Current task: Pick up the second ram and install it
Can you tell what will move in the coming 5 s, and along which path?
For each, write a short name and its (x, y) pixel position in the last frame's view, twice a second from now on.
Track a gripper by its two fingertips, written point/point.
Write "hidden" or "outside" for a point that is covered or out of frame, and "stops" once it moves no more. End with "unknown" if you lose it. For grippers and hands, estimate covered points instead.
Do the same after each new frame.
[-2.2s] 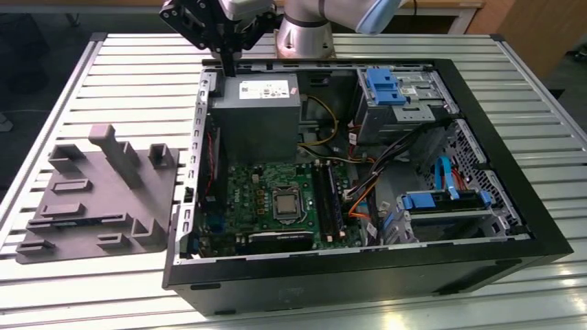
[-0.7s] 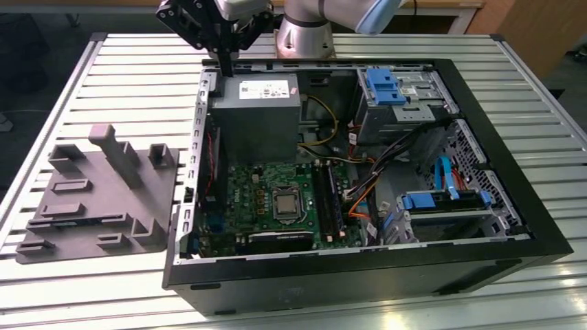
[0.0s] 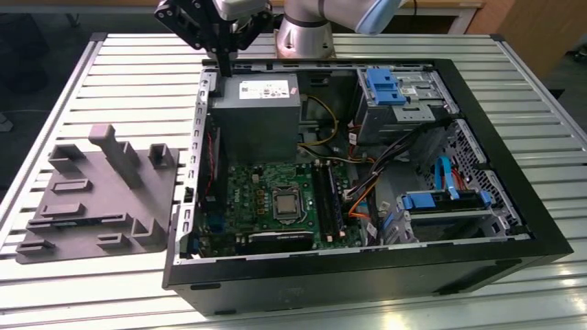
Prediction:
black robot gripper: (223, 76)/(228, 76) (222, 76)/(228, 76) (222, 76)/(227, 76) (221, 76)/(227, 76) (220, 76)/(225, 76) (218, 76)/(223, 76) (217, 76)/(222, 76) (215, 76)/(221, 76) stops

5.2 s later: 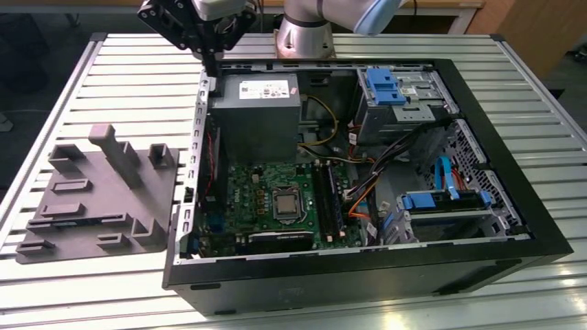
black robot gripper: (210, 76)/(216, 76) (208, 76)/(214, 76) (207, 76)/(212, 76) (205, 76)/(211, 76) (204, 76)/(210, 76) (203, 76)/(208, 76) (201, 76)/(207, 76) (199, 76)/(204, 76) (196, 76)/(202, 76) stops

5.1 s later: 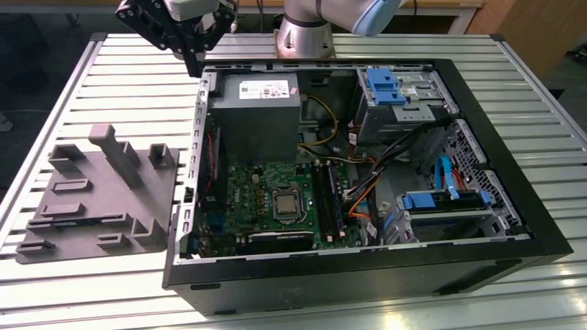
black robot gripper: (192, 76)/(198, 76) (191, 76)/(197, 76) (190, 77)/(196, 77) (188, 77)/(195, 77) (188, 77)/(193, 77) (186, 77)/(192, 77) (184, 77)/(191, 77) (183, 77)/(190, 77) (182, 77)/(188, 77) stops

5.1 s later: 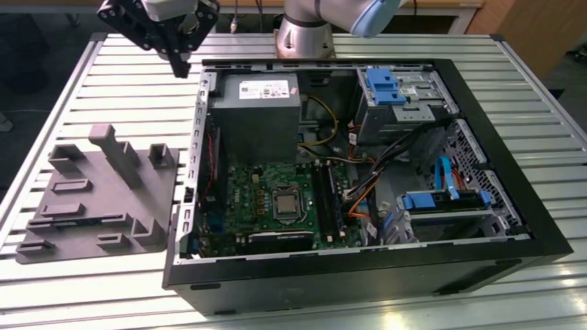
black robot gripper: (178, 77)/(184, 77) (175, 78)/(182, 78) (173, 78)/(179, 78) (170, 78)/(176, 78) (167, 78)/(173, 78) (164, 78)/(170, 78) (161, 79)/(167, 79) (158, 79)/(164, 79) (154, 79)/(160, 79) (151, 80)/(157, 80) (147, 81)/(153, 81)

